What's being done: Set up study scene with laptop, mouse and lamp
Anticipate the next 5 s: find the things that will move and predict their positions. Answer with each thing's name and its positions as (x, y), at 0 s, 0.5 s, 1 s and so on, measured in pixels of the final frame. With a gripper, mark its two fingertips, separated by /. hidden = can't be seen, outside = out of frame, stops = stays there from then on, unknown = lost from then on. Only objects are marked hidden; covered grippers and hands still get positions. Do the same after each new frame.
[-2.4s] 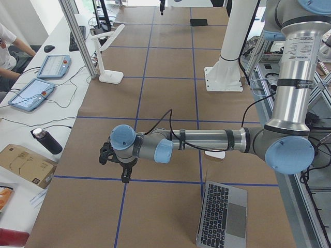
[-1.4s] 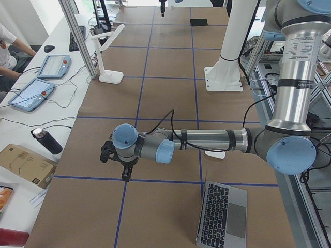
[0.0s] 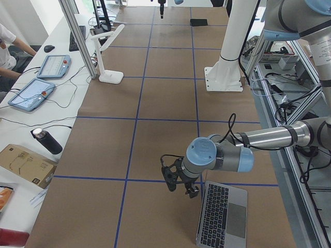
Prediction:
grey laptop: (221, 213) (221, 213) (221, 213) (221, 213) (218, 214) (214, 214) (199, 201) (167, 169) (134, 137) (140, 109) (152, 83)
robot's left gripper: (186, 192)/(178, 173) (206, 205)/(192, 187) (209, 205)/(192, 190) (210, 208)/(192, 194) (208, 205)/(193, 194) (201, 198)/(198, 195) (192, 184)/(191, 183) (160, 160)/(160, 159) (126, 115)/(125, 115) (126, 72)/(125, 72) (146, 54)/(145, 54)

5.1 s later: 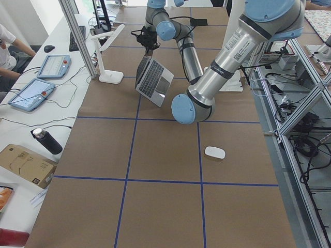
grey laptop: (153, 80) (151, 75) (145, 74) (141, 75) (138, 76) (136, 76) stops
robot's left gripper: (147, 53)/(146, 53) (145, 48)/(145, 48) (138, 49)/(137, 48) (133, 52)/(132, 52) (131, 53)/(130, 53) (130, 55)/(129, 55) (132, 55)/(127, 53) (140, 55)/(127, 50) (150, 66)/(138, 58) (154, 75)/(145, 66) (150, 76)/(142, 66)
robot's right gripper: (161, 21)/(162, 16) (161, 21)/(162, 17) (161, 21)/(162, 17) (161, 21)/(162, 17) (161, 21)/(162, 17) (161, 22)/(162, 17) (161, 22)/(162, 17) (161, 22)/(162, 17) (161, 21)/(162, 17) (170, 22)/(168, 18) (182, 21)/(179, 20)

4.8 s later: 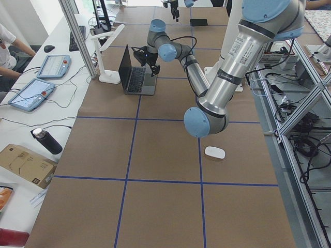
robot's left gripper: (152, 76)/(143, 67) (150, 74)/(141, 64) (149, 68)/(141, 58) (149, 67)/(141, 57) (149, 67)/(141, 57) (149, 67)/(141, 57) (148, 67)/(140, 56) (147, 65)/(139, 54) (147, 64)/(139, 53) stops
robot's right gripper: (178, 22)/(175, 19) (186, 22)/(182, 21) (190, 24)/(186, 25) (186, 24)/(182, 24) (185, 19)/(181, 18) (189, 16)/(184, 15) (192, 16)/(188, 17) (192, 17)/(187, 19) (194, 19)/(189, 21) (196, 19)/(191, 22) (198, 18)/(193, 22)

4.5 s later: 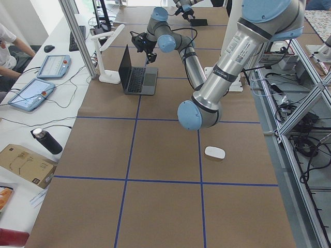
black mouse pad: (199, 22) (199, 22) (199, 22) (199, 22) (199, 22) (192, 22) (185, 22) (178, 22) hidden hidden (156, 44)
robot's right gripper: (196, 19)/(191, 22) (198, 18)/(193, 22) (198, 20)/(193, 23) (197, 21)/(193, 24) (196, 23)/(196, 23) (196, 22)/(196, 22) (189, 20)/(189, 20) (175, 18)/(175, 18) (165, 23)/(165, 23) (159, 34)/(159, 34) (153, 40)/(153, 40)

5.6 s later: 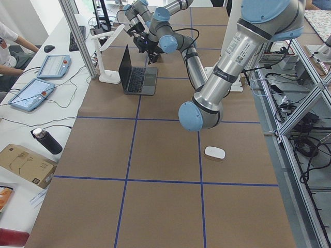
black mouse pad: (154, 51) (154, 53) (154, 56) stops
robot's left gripper: (149, 64)/(140, 53) (149, 64)/(140, 53) (149, 63)/(141, 52) (149, 64)/(141, 53) (149, 65)/(141, 54) (149, 73)/(143, 62) (159, 90)/(156, 79) (171, 111)/(173, 100) (180, 125)/(183, 114) (192, 133)/(195, 122) (198, 143)/(201, 131)
robot's right gripper: (150, 46)/(150, 46) (148, 48)/(148, 48) (142, 43)/(143, 46) (139, 36)/(140, 40) (144, 32)/(146, 32) (149, 23)/(150, 21) (154, 15)/(153, 12) (156, 12)/(155, 7) stops

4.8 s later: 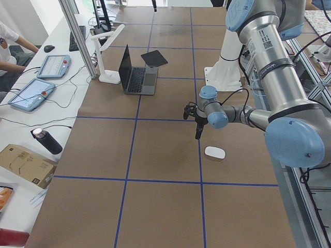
white computer mouse: (215, 152) (215, 152) (215, 152) (215, 152) (215, 152) (215, 152) (215, 150) (215, 149) (209, 135) (201, 116) (193, 101)
robot's left gripper: (196, 138)/(199, 127) (199, 148)/(203, 136) (205, 152)/(208, 140) (209, 155)/(212, 143) (210, 156)/(214, 144) (210, 156)/(214, 144) (211, 156)/(214, 146) (212, 154)/(214, 146) (210, 141)/(212, 133) (202, 123)/(204, 116) (189, 101)/(191, 94)

